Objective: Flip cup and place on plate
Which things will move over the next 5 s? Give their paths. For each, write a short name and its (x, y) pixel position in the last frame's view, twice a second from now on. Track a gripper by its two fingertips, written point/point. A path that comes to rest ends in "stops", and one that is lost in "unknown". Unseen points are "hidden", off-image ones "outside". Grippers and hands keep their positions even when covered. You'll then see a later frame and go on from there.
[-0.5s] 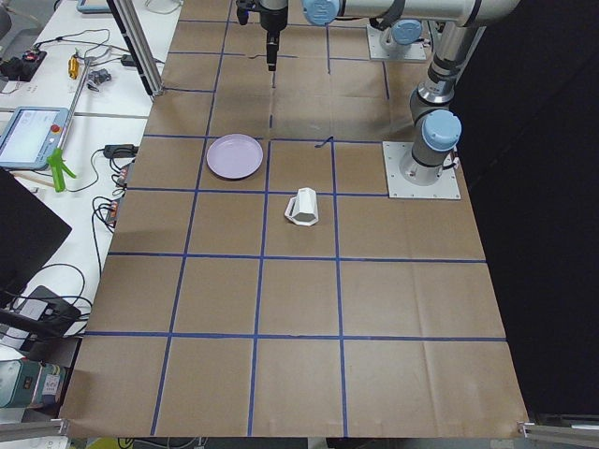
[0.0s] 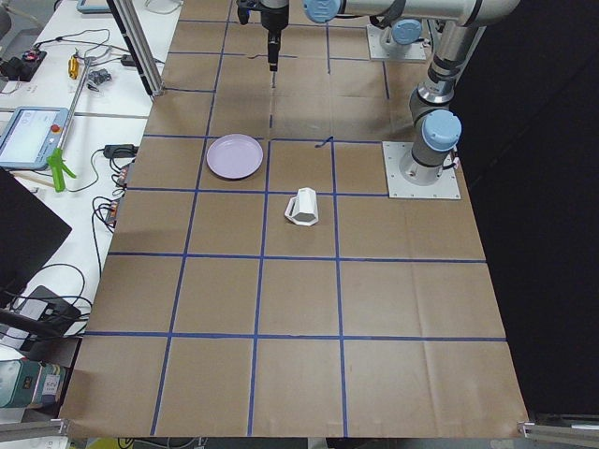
white faceted cup: (302, 207) (302, 207) (302, 207) (302, 207) (302, 207) (302, 207) (302, 207) (302, 207) (302, 204) (299, 191) (296, 179)
black robot gripper: (273, 72)/(273, 67) (273, 80)/(273, 75) (273, 88)/(272, 82) (277, 138)/(278, 131) (282, 193)/(284, 185) (290, 212)/(292, 202) (297, 217)/(298, 206) (300, 217)/(301, 206) (302, 214)/(302, 204) (299, 199)/(299, 192) (296, 185)/(296, 179)

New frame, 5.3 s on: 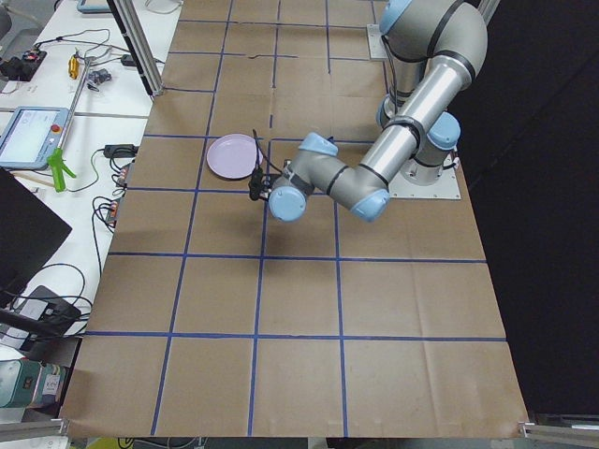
white faceted cup: (294, 171) (271, 158) (248, 145) (238, 141) (239, 143) stops
black robot gripper: (294, 177)/(294, 172) (272, 157)/(273, 154) (250, 138)/(253, 137) (239, 131)/(244, 129) (237, 135)/(244, 131) (236, 137)/(245, 131) (247, 109)/(250, 103) (257, 82)/(255, 76) (265, 78)/(264, 72) (274, 75)/(273, 70) (278, 74)/(278, 69)

